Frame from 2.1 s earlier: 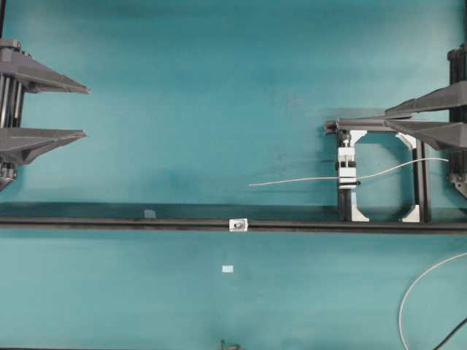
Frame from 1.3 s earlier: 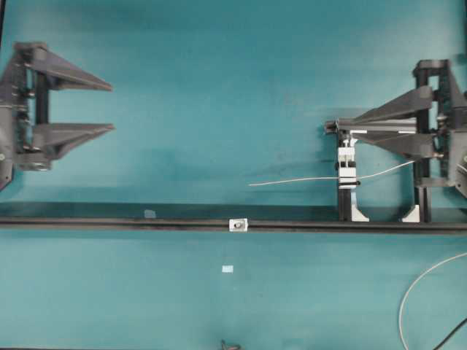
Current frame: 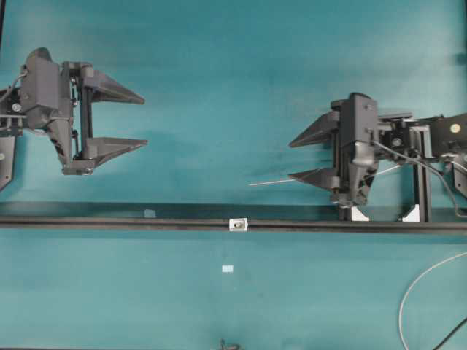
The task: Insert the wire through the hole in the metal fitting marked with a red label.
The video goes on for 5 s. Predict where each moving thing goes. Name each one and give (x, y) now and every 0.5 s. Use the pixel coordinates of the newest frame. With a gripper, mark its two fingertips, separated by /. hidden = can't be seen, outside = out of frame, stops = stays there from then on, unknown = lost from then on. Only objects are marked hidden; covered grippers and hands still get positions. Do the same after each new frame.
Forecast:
thin white wire: (353, 178) (353, 178) (353, 178) (353, 178) (353, 176) (353, 176) (358, 168) (364, 159) (367, 164) (370, 177) (371, 189)
robot's left gripper: (144, 103)/(147, 146) (151, 105)/(154, 147) (151, 105)/(155, 147) (151, 105)/(155, 147) (151, 105)/(155, 147) (151, 105)/(155, 147) (152, 104)/(155, 146) (155, 101)/(158, 144) (159, 99)/(162, 144) (159, 128)/(155, 176) (159, 159)/(151, 206)
robot's right gripper: (294, 179)/(298, 143) (287, 186)/(290, 154) (284, 186)/(287, 158) (287, 184)/(290, 161) (287, 180)/(290, 164) (290, 173)/(290, 172) (296, 165)/(296, 164) (313, 155)/(313, 153) (322, 151)/(322, 150) (323, 181)/(323, 180) (317, 202)/(317, 201)

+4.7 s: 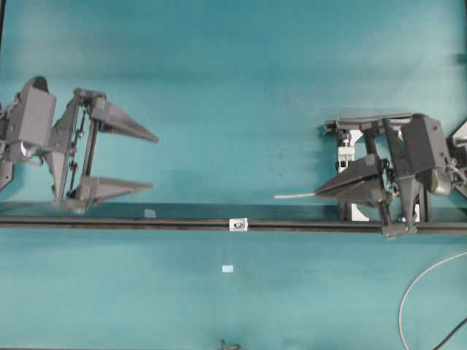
thin white wire: (371, 187) (371, 191) (372, 195) (372, 200) (372, 201) (372, 203) (371, 204) (368, 206) (364, 205) (361, 205) (358, 207)
robot's left gripper: (158, 142)/(152, 190) (161, 159)/(154, 204) (180, 186)/(171, 229) (182, 197)/(174, 234) (185, 199)/(176, 236) (185, 200)/(176, 237) (185, 200)/(176, 238) (186, 201)/(177, 238) (187, 202)/(178, 239) (191, 204)/(182, 241) (192, 204)/(183, 241)
robot's right gripper: (324, 193)/(323, 192) (320, 200)/(320, 199) (316, 218)/(316, 217) (315, 222)/(315, 221) (314, 224)/(314, 223) (315, 228)/(315, 227) (312, 230)/(312, 229) (307, 230)/(307, 229) (300, 224)/(300, 223) (299, 226)/(299, 225) (295, 228)/(295, 227)

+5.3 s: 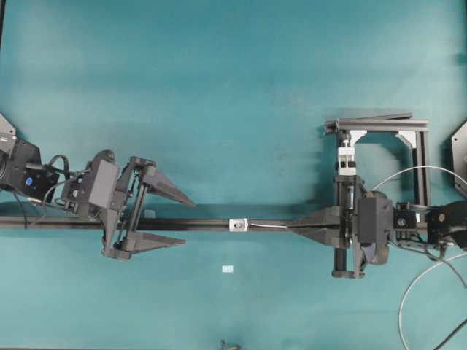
thin white wire: (358, 207) (355, 208) (353, 208) (348, 207) (344, 206) (341, 208) (340, 208) (340, 208) (340, 208) (340, 203) (338, 205)
robot's left gripper: (192, 204)/(183, 241) (193, 206)/(185, 242) (193, 206)/(185, 242) (197, 206)/(188, 243) (206, 204)/(199, 240) (209, 205)/(203, 238) (225, 207)/(221, 240) (228, 211)/(226, 233) (226, 223)/(226, 223) (226, 223)/(226, 223) (222, 224)/(222, 224)
robot's right gripper: (293, 226)/(293, 225) (290, 226)/(290, 225) (288, 227)/(288, 226) (279, 223)/(280, 222) (268, 224)/(268, 223) (260, 227)/(260, 226) (259, 227)/(260, 226) (260, 227)/(260, 226) (260, 227)/(260, 226) (259, 230)/(259, 226) (257, 254)/(258, 206)

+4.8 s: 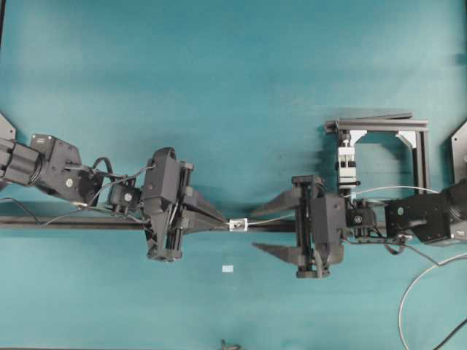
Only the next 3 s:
thin white wire: (340, 198) (334, 213) (319, 223) (310, 228) (310, 231) stops
robot's left gripper: (225, 225)/(225, 225) (207, 222)/(207, 222) (164, 221)/(164, 221) (144, 218)/(144, 218) (146, 218)/(145, 223) (148, 199)/(142, 242) (149, 196)/(144, 239)

